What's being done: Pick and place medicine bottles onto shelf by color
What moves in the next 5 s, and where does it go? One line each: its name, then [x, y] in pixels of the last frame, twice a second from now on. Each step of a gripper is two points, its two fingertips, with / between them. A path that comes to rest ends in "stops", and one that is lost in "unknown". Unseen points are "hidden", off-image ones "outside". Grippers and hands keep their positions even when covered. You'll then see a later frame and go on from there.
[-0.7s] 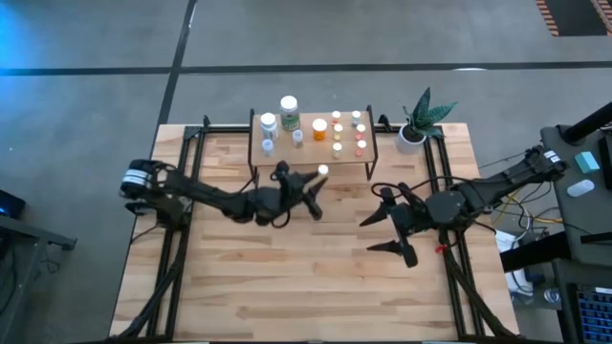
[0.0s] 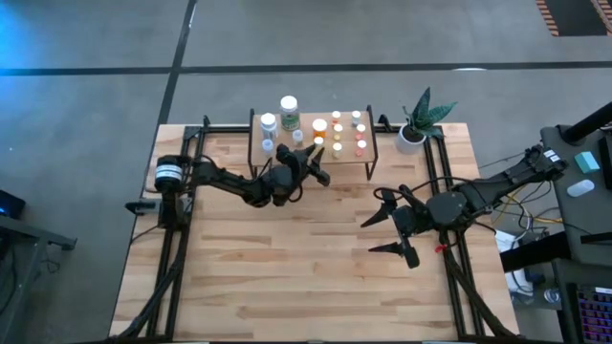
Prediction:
robot's left gripper: [317, 144]/[322, 147] [320, 146]/[325, 148] [317, 146]/[323, 149] [315, 146]/[323, 151] [315, 157]/[323, 163] [294, 222]/[295, 236] [241, 204]/[242, 205] [226, 197]/[226, 197] [231, 215]/[231, 215] [235, 205]/[235, 205] [239, 192]/[239, 192]
robot's right gripper: [368, 249]/[362, 228] [368, 249]/[361, 228] [368, 249]/[362, 228] [368, 249]/[362, 228] [369, 249]/[362, 227] [384, 223]/[381, 202] [395, 201]/[396, 181] [394, 198]/[394, 196] [390, 216]/[390, 216] stops

